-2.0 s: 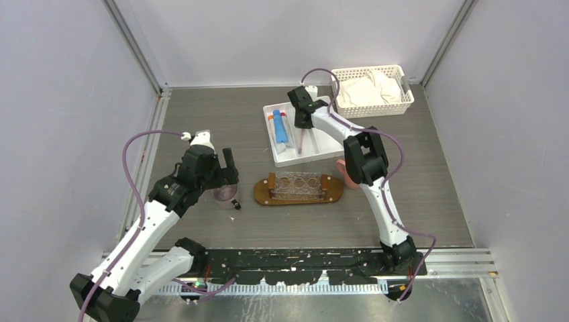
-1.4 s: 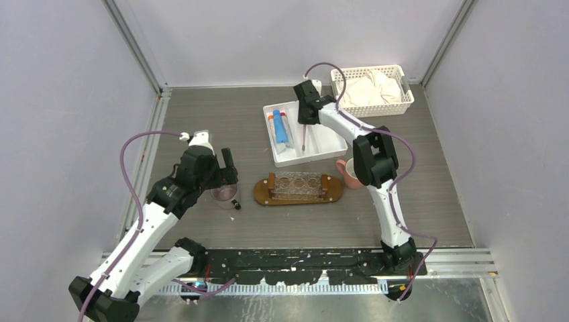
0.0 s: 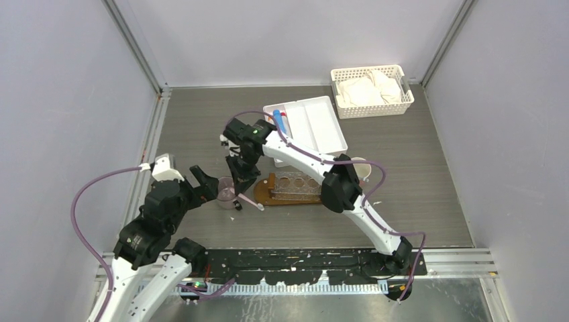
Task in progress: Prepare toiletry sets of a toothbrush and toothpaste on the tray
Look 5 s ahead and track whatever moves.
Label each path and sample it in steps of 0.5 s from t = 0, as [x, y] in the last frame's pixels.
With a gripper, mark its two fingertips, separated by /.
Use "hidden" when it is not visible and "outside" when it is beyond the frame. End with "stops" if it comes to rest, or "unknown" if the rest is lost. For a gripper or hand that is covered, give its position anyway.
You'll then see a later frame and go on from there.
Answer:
pink toothbrush: [248, 200] [243, 199] [239, 198] [238, 193] [240, 189] stops
robot's right gripper: [238, 193]/[240, 193] [236, 193]/[238, 193] [231, 194]/[233, 193] [224, 191]/[234, 190] [223, 164]/[234, 164] [278, 131]/[283, 135] [274, 134]/[278, 139] [284, 139]/[289, 143] [283, 137]/[287, 141] [284, 135]/[285, 137] [289, 132]/[289, 133]

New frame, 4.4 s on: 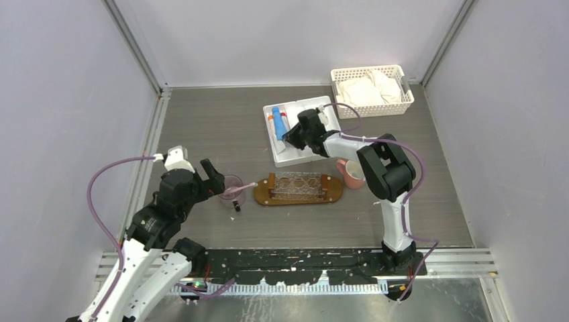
blue toothpaste tube: [279, 125] [280, 123] [293, 117] [307, 115] [313, 147] [322, 171] [322, 179] [317, 180] stops
robot's left gripper: [197, 184]/[223, 175] [196, 184]/[222, 175] [196, 184]/[222, 175] [199, 184]/[225, 176] [201, 183]/[227, 175] [203, 182]/[228, 174] [205, 183]/[230, 176] [209, 183]/[234, 176] stops
robot's right gripper: [284, 136]/[286, 139] [287, 133]/[287, 133] [296, 122]/[296, 122] [313, 116]/[314, 116] [320, 145]/[321, 145] [329, 170]/[329, 170] [330, 177]/[331, 177] [321, 174]/[322, 174] stops

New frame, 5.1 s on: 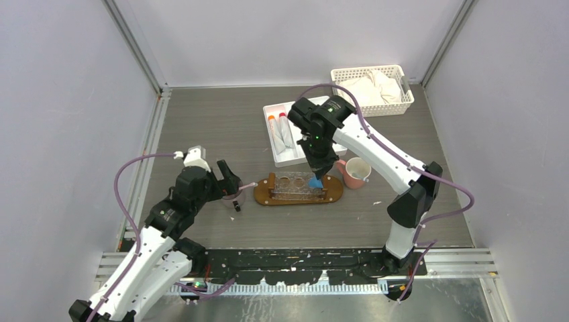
robot's right gripper: [319, 177]/[320, 176] [315, 170]/[316, 170] [310, 169]/[313, 168] [310, 165]/[317, 163] [325, 167]/[332, 165] [316, 178]/[325, 174] [316, 177]/[322, 174] [315, 179]/[320, 177] [316, 179]/[316, 179] [313, 176]/[314, 175] [313, 172]/[314, 172]

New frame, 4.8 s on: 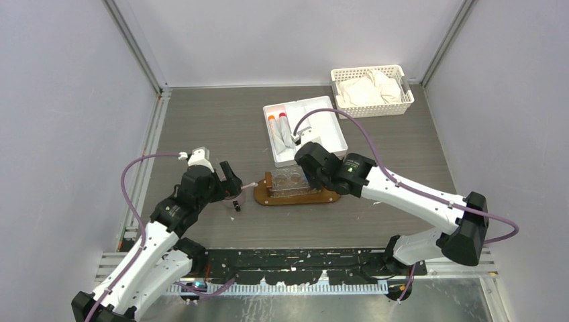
blue toothpaste tube: [310, 177] [309, 173] [309, 170] [309, 168] stops
robot's right gripper: [313, 174]/[314, 174] [314, 167]/[314, 167] [309, 163]/[309, 163] [312, 160]/[312, 160] [309, 158]/[318, 154] [295, 96]/[305, 95] [291, 132]/[296, 131] [280, 131]/[285, 130] [280, 132]/[287, 130] [281, 133]/[289, 129] [286, 131]/[296, 126]

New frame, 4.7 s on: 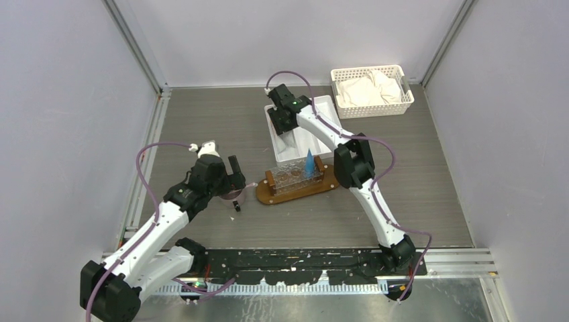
white toothpaste tube with red cap: [288, 130] [289, 129] [291, 127] [296, 108] [298, 103] [310, 142] [313, 158] [308, 159] [304, 158] hidden [285, 156]
robot's left gripper: [219, 184]/[244, 178] [220, 183]/[244, 177] [219, 183]/[244, 176] [223, 171]/[246, 168] [269, 144]/[292, 165] [309, 172]/[316, 187] [305, 165]/[311, 176] [299, 159]/[305, 167] [278, 127]/[281, 130] [274, 142]/[289, 158] [273, 141]/[289, 161]
robot's right gripper: [282, 132]/[292, 128] [290, 131]/[295, 129] [291, 130]/[294, 129] [290, 98]/[293, 98] [292, 103]/[295, 104] [305, 148]/[308, 149] [309, 163]/[312, 164] [305, 163]/[307, 164] [296, 163]/[298, 165] [281, 148]/[284, 150] [277, 147]/[280, 149]

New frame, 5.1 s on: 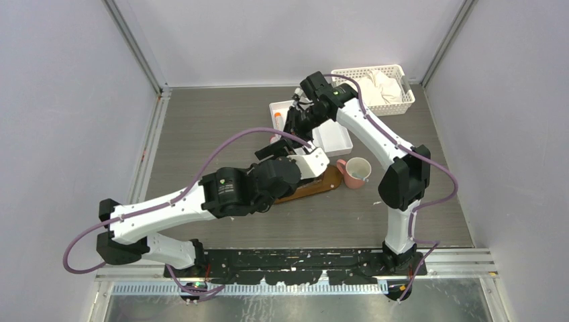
white toothpaste tube with red cap: [285, 156] [281, 161] [280, 164] [279, 162] hidden hidden hidden [297, 160] [299, 162] stops
robot's left gripper: [278, 147]/[292, 167] [282, 150]/[295, 171] [284, 155]/[289, 163] [286, 161]/[286, 161] [287, 152]/[288, 153] [290, 140]/[291, 141] [296, 143]/[297, 144] [300, 145]/[301, 145] [302, 147]/[302, 147] [299, 148]/[300, 149] [298, 151]/[298, 152]
robot's right gripper: [277, 149]/[280, 151] [272, 159]/[276, 160] [271, 161]/[275, 162] [270, 159]/[273, 161] [265, 152]/[281, 161] [289, 106]/[305, 121] [322, 103]/[345, 113] [322, 115]/[345, 125] [322, 118]/[344, 127] stops

